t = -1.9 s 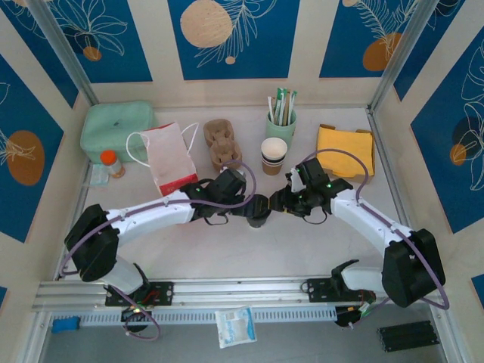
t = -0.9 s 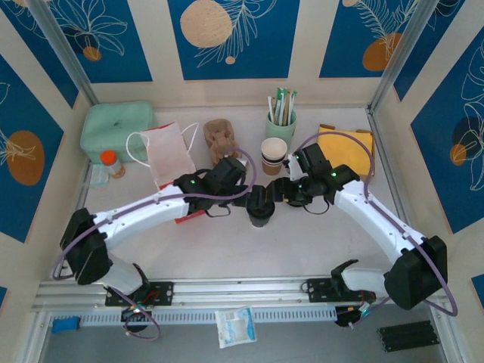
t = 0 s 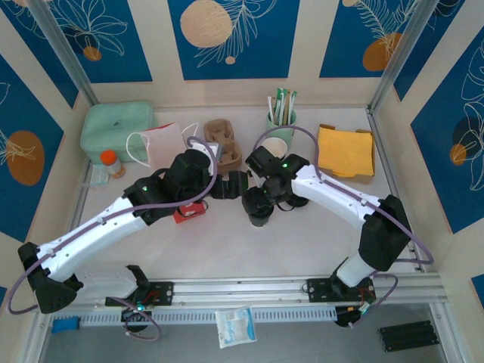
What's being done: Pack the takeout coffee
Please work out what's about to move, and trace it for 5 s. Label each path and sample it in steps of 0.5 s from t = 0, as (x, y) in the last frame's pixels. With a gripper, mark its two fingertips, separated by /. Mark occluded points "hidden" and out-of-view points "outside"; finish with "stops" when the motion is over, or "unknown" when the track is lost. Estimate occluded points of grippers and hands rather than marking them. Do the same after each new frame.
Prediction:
black lidded coffee cup: (259, 211) (259, 211) (259, 206) (263, 195) (276, 181) (303, 165) (304, 155) (301, 160) stops
robot's right gripper: (252, 207)/(272, 199) (252, 208)/(272, 199) (252, 206)/(269, 198) (256, 193)/(273, 187) (274, 175)/(292, 172) (307, 160)/(325, 161) (301, 148)/(317, 149) (296, 154)/(312, 154) stops

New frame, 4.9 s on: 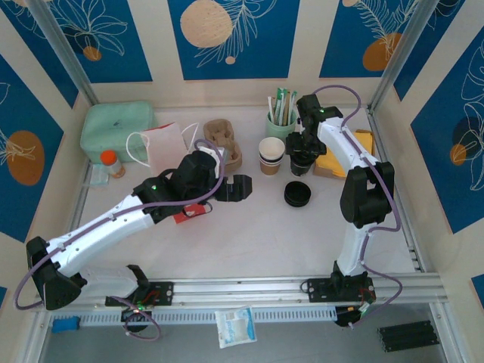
robot's left gripper: (222, 181)/(248, 183) (222, 181)/(248, 183) (223, 180)/(249, 181) (223, 180)/(249, 181) (223, 179)/(250, 181) (225, 179)/(251, 181) (226, 177)/(253, 179) (222, 165)/(250, 169) (210, 158)/(240, 166) (193, 155)/(224, 163) (192, 154)/(223, 161)
robot's right gripper: (293, 153)/(314, 152) (293, 152)/(319, 153) (292, 151)/(318, 154) (292, 150)/(317, 155) (291, 152)/(317, 156) (291, 149)/(317, 152) (295, 146)/(320, 150) (301, 132)/(329, 138) (267, 158)/(287, 163) (241, 173)/(251, 177) (233, 161)/(242, 165)

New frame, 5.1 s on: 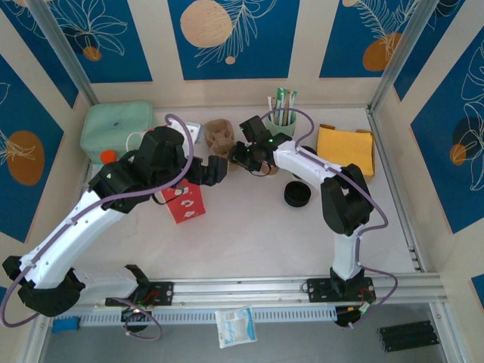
brown cardboard cup carrier: (222, 144) (222, 144) (222, 144) (222, 144) (222, 144) (222, 144) (222, 144) (222, 143) (222, 142) (222, 130) (223, 125)
robot's left gripper: (193, 153)/(223, 161) (197, 153)/(226, 159) (198, 152)/(227, 158) (198, 151)/(227, 157) (200, 151)/(229, 157) stops
robot's right gripper: (232, 160)/(240, 164) (235, 162)/(242, 165) (235, 157)/(241, 160) (235, 158)/(241, 161) (236, 160)/(243, 164) (234, 154)/(241, 157) (234, 156)/(243, 160) (232, 153)/(240, 157) (236, 154)/(237, 155) (238, 150)/(238, 150) (237, 130)/(238, 130)

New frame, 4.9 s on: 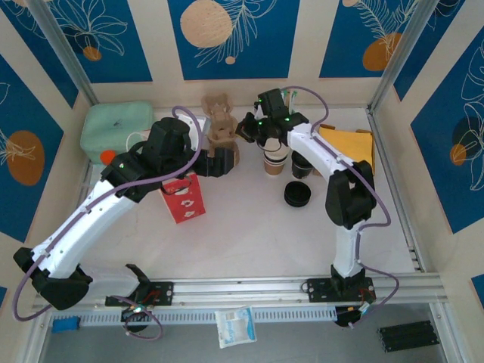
brown cardboard cup carrier: (221, 118) (234, 151) (247, 185) (257, 212) (258, 214) stops
robot's left gripper: (202, 150)/(230, 155) (201, 151)/(229, 155) (217, 176)/(247, 186) (217, 189)/(247, 198) (218, 188)/(247, 198) (214, 187)/(244, 196) (202, 185)/(232, 192) stops
robot's right gripper: (237, 134)/(237, 134) (252, 147)/(252, 147) (271, 208)/(271, 208) (278, 230)/(278, 230) (271, 224)/(290, 231) (273, 196)/(301, 200) (262, 194)/(289, 194) (252, 217)/(278, 207) (253, 217)/(269, 210) stops

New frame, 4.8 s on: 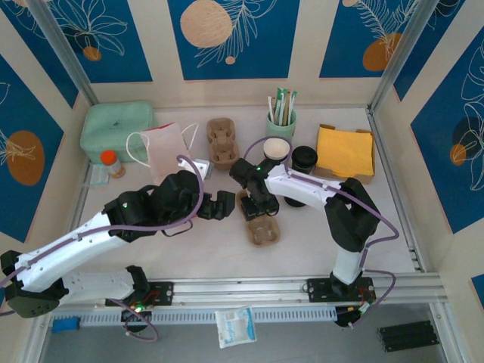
brown cardboard cup carrier: (259, 216) (259, 216) (259, 216) (260, 214) (262, 206) (264, 198) (268, 195) (272, 192) (277, 187) (284, 181) (286, 172)
red and white paper bag: (173, 171) (173, 171) (173, 171) (173, 171) (173, 171) (173, 171) (173, 171) (173, 171) (179, 173) (194, 179) (212, 185)
robot's left gripper: (201, 187)/(230, 195) (201, 187)/(230, 195) (201, 187)/(230, 195) (201, 187)/(230, 195) (198, 175)/(229, 183) (174, 153)/(208, 159) (181, 148)/(213, 158) (184, 142)/(208, 151) (204, 145)/(205, 145) (219, 149)/(220, 149) (233, 154)/(238, 155)
robot's right gripper: (253, 217)/(266, 212) (253, 218)/(266, 213) (254, 220)/(266, 215) (256, 218)/(265, 215) (258, 210)/(267, 207) (261, 200)/(270, 198) (265, 195)/(274, 194) (268, 194)/(277, 192) (274, 188)/(283, 188) (281, 183)/(291, 183) (283, 176)/(292, 177)

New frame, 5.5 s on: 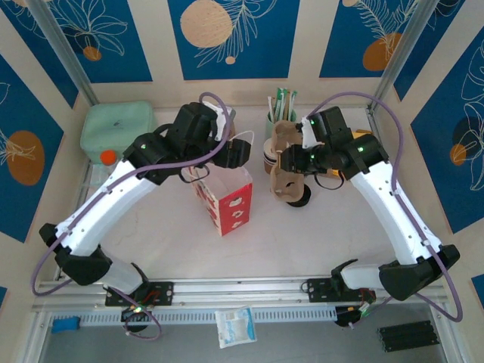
brown cardboard cup carrier: (287, 161) (276, 145) (244, 141) (220, 147) (215, 155) (215, 160) (215, 165) (216, 170) (217, 174) (219, 178) (219, 181)
robot's left gripper: (223, 143)/(247, 149) (171, 140)/(203, 145) (156, 153)/(185, 154) (169, 159)/(174, 159) (173, 165)/(173, 165) stops
robot's right gripper: (284, 163)/(293, 164) (277, 147)/(286, 146) (240, 144)/(250, 141) (213, 152)/(223, 149) (212, 157)/(221, 153) (212, 162)/(221, 158) (213, 169)/(222, 165) (214, 172)/(223, 167) (215, 177)/(223, 172) (217, 183)/(225, 178) (217, 184)/(226, 179)

